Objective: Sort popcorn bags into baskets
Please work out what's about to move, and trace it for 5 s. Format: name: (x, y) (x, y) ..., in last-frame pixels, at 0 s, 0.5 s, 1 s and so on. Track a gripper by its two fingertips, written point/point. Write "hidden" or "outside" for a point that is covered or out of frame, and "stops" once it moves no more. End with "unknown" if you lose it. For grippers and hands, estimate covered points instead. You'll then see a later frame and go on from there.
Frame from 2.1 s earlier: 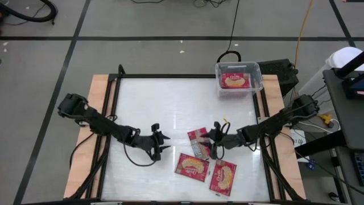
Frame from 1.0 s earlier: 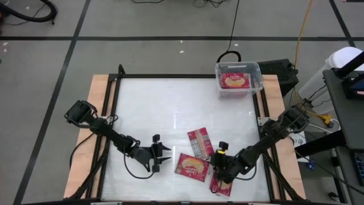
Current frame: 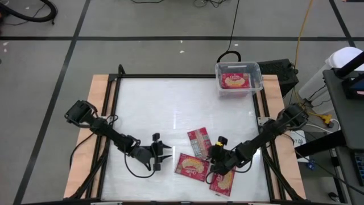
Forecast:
red popcorn bag: (200, 143) (202, 134) (203, 132) (203, 132) (202, 132) (202, 132) (201, 132) (200, 133) (195, 132) (190, 130) (187, 130)
robot's left gripper: (172, 148)/(172, 156) (172, 147)/(172, 154) (172, 146)/(172, 153) (172, 146)/(173, 153) (174, 145)/(174, 152) (179, 142)/(179, 151) (186, 144)/(186, 155) (195, 141)/(195, 148) (195, 144)/(195, 144) (190, 133)/(190, 133) (183, 125)/(183, 125)
robot's right gripper: (206, 156)/(208, 150) (206, 146)/(208, 141) (208, 152)/(210, 144) (207, 148)/(209, 142) (206, 146)/(206, 145) (205, 143)/(205, 143) (204, 143)/(204, 143) (202, 144)/(202, 144) (203, 141)/(203, 141) (204, 138)/(206, 133) (197, 136)/(200, 129)

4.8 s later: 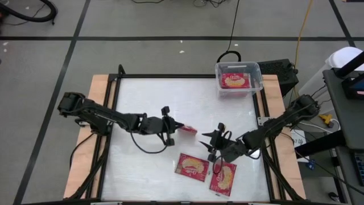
red popcorn bag: (187, 130) (187, 131) (186, 134) (185, 140) (185, 139) (175, 128) (169, 117) (170, 105) (175, 103) (182, 104) (186, 103)
robot's left gripper: (184, 125)/(184, 125) (183, 125)/(183, 125) (182, 129)/(182, 132) (184, 131)/(184, 144) (185, 136)/(185, 137) (172, 124)/(172, 125) (160, 115)/(160, 116) (161, 103)/(161, 103) (164, 100)/(165, 101) (173, 101)/(173, 102) (175, 100)/(175, 104)
robot's right gripper: (200, 140)/(203, 134) (190, 135)/(193, 129) (191, 136)/(191, 135) (190, 141)/(190, 140) (189, 138)/(190, 137) (192, 141)/(193, 137) (190, 127)/(192, 123) (187, 112)/(188, 108) (187, 111)/(188, 104) (188, 109)/(188, 105) (188, 105)/(188, 104)

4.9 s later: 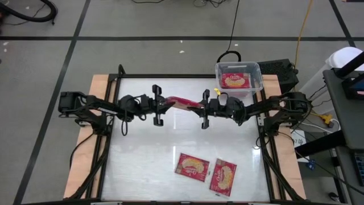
red popcorn bag: (184, 104) (194, 97) (213, 77) (228, 69) (233, 71) (234, 73) (234, 74) (234, 73) (234, 74) (233, 77) (233, 77)
robot's left gripper: (175, 101)/(175, 103) (170, 95)/(172, 103) (172, 105)/(173, 112) (173, 110)/(174, 116) (173, 110)/(174, 116) (173, 111)/(174, 117) (173, 111)/(174, 117) (173, 114)/(173, 120) (173, 114)/(173, 121) (173, 123)/(173, 129) (170, 147)/(168, 154)
robot's right gripper: (188, 106)/(188, 105) (200, 99)/(200, 98) (219, 81)/(219, 81) (236, 72)/(236, 71) (240, 77)/(240, 77) (238, 79)/(239, 79) (242, 76)/(246, 72) (242, 75)/(247, 71) (242, 68)/(250, 63) (220, 82)/(224, 77) (202, 130)/(203, 121)

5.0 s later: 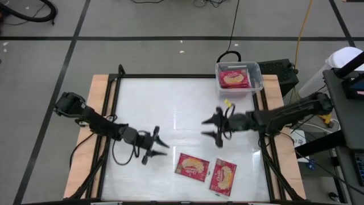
red popcorn bag: (192, 167) (192, 167) (191, 164) (189, 161) (189, 159) (190, 160) (190, 160) (189, 154) (188, 146) (187, 140) (185, 131)
robot's left gripper: (170, 147)/(168, 154) (177, 170)/(174, 176) (183, 161)/(183, 164) (182, 140)/(182, 141) (176, 162)/(176, 163) (178, 158)/(177, 159) (178, 155)/(178, 157) (180, 143)/(180, 145) (180, 134)/(181, 145) (182, 138)/(182, 139) (180, 129)/(180, 130)
robot's right gripper: (202, 130)/(203, 121) (198, 149)/(198, 141) (197, 152)/(197, 144) (199, 147)/(201, 140) (192, 148)/(194, 141) (193, 149)/(196, 144) (195, 151)/(195, 151) (195, 143)/(195, 143) (194, 137)/(194, 137) (193, 134)/(193, 134) (193, 126)/(195, 120)

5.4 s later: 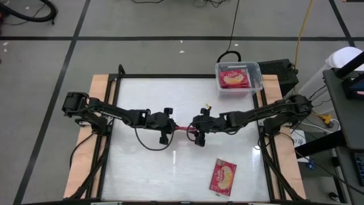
red popcorn bag: (185, 129) (185, 129) (186, 126) (204, 103) (227, 73) (234, 73) (234, 76) stops
robot's left gripper: (179, 127)/(179, 128) (179, 127)/(179, 128) (178, 124)/(178, 128) (175, 110)/(177, 119) (178, 111)/(180, 118) (180, 117)/(181, 124) (180, 123)/(180, 130) stops
robot's right gripper: (189, 131)/(190, 124) (189, 130)/(190, 128) (190, 129)/(191, 128) (210, 111)/(210, 111) (238, 78)/(238, 77) (243, 73)/(243, 73) (243, 74)/(243, 74) (243, 68)/(245, 67) (236, 72)/(239, 68) (234, 83)/(236, 81) (232, 78)/(234, 76)

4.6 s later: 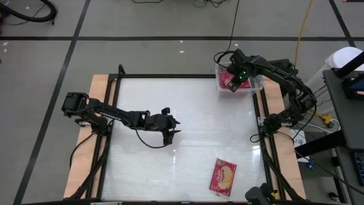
red popcorn bag: (223, 178) (223, 178) (223, 178) (223, 178) (223, 178) (223, 178) (220, 173) (217, 167) (210, 152) (205, 141) (205, 136)
robot's left gripper: (180, 124)/(180, 131) (180, 124)/(180, 131) (180, 129)/(180, 136) (178, 139)/(178, 146) (178, 143)/(178, 151) (180, 147)/(181, 154) (182, 145)/(183, 153) (184, 136)/(185, 143) (186, 126)/(188, 133) (193, 132)/(194, 143) (198, 144)/(198, 147)
robot's right gripper: (234, 82)/(235, 81) (232, 77)/(234, 75) (222, 94)/(223, 92) (217, 140)/(217, 137) (219, 158)/(218, 152) (221, 162)/(218, 155) (218, 165)/(215, 160) (211, 155)/(211, 155) (204, 133)/(204, 133) (204, 125)/(204, 125) (204, 124)/(204, 124)

